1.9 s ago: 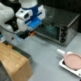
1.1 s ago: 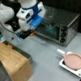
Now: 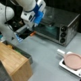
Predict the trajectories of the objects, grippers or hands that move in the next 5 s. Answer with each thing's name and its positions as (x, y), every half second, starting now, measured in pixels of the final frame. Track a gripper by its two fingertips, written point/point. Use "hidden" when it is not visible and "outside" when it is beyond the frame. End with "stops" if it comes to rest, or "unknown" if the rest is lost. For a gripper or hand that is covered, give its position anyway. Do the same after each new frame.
glass oven door: (46, 30) (46, 30) (46, 30) (46, 30) (45, 30) (45, 30) (43, 32) (41, 34) (41, 36) (40, 38) (40, 40)
gripper: (36, 24)/(42, 15) (41, 21)/(46, 12) (43, 20)/(48, 11) (46, 19)/(51, 11) (47, 20)/(52, 12) (45, 23)/(50, 14) (40, 29)/(44, 20) (36, 33)/(40, 24) (35, 36)/(39, 27) (34, 38)/(38, 29) (32, 42)/(37, 33)

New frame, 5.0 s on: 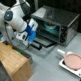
glass oven door: (40, 40) (39, 41) (39, 42) stops
gripper: (32, 42)/(37, 33) (32, 39)/(37, 31) (33, 36)/(38, 27) (35, 35)/(39, 27) (38, 36)/(40, 27) (39, 37)/(40, 28) (39, 36)/(39, 27) (40, 36)/(39, 27) (43, 35)/(40, 27) (45, 35)/(42, 27) (47, 33)/(44, 26)

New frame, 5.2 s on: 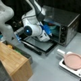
metal oven tray: (51, 28) (51, 28) (51, 28) (51, 28) (51, 29) (50, 30) (48, 31) (47, 32) (46, 33) stops
mint green bowl: (50, 25) (50, 25) (50, 25) (50, 25) (50, 25) (49, 26) (47, 27) (46, 28) (45, 29) stops
orange toy carrot: (51, 24) (51, 24) (51, 24) (51, 24) (51, 24) (50, 25) (48, 27) (47, 28) (46, 29) stops
gripper: (48, 34)/(44, 26) (48, 34)/(44, 26) (47, 33)/(44, 28) (46, 31)/(45, 30) (46, 31)/(45, 30) (44, 33)/(44, 31) (43, 34)/(42, 33) (41, 36)/(40, 34) (40, 36)/(40, 35) (41, 38)/(39, 33) (41, 40)/(38, 32)

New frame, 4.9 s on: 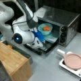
gripper: (42, 40)/(38, 31) (41, 40)/(38, 31) (40, 37)/(38, 28) (40, 36)/(40, 26) (41, 35)/(43, 26) (40, 34)/(43, 26) (40, 34)/(43, 26) (40, 35)/(44, 26) (40, 35)/(43, 27) (37, 40)/(40, 32) (37, 41)/(40, 33)

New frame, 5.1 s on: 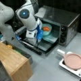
mint green bowl: (45, 29) (45, 29) (43, 31) (41, 30) (41, 29) (41, 28) (41, 28) (42, 28) (43, 28) (45, 28) (48, 26)
orange toy carrot: (46, 29) (46, 29) (45, 30) (42, 29) (42, 28) (42, 28) (42, 27) (43, 28) (44, 28) (45, 27) (48, 26)
gripper: (38, 41)/(40, 33) (38, 40)/(40, 33) (38, 38)/(40, 35) (39, 36)/(39, 36) (39, 35)/(39, 35) (39, 34)/(40, 34) (39, 34)/(39, 33) (39, 34)/(39, 34) (40, 35)/(40, 34) (40, 34)/(40, 34) (43, 33)/(43, 33)

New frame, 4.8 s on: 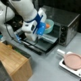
mint green bowl: (46, 26) (50, 26) (52, 30) (55, 33) (57, 40) (62, 53) (64, 65) (61, 75) (62, 78) (62, 80) (63, 80)
orange toy carrot: (46, 26) (49, 25) (52, 29) (54, 32) (56, 38) (61, 51) (62, 63) (59, 73) hidden hidden hidden
gripper: (42, 33)/(42, 33) (45, 33)/(45, 33) (47, 35)/(47, 34) (49, 40)/(49, 40) (50, 49)/(50, 48) (54, 63)/(54, 63) (57, 76)/(57, 76) outside outside outside outside

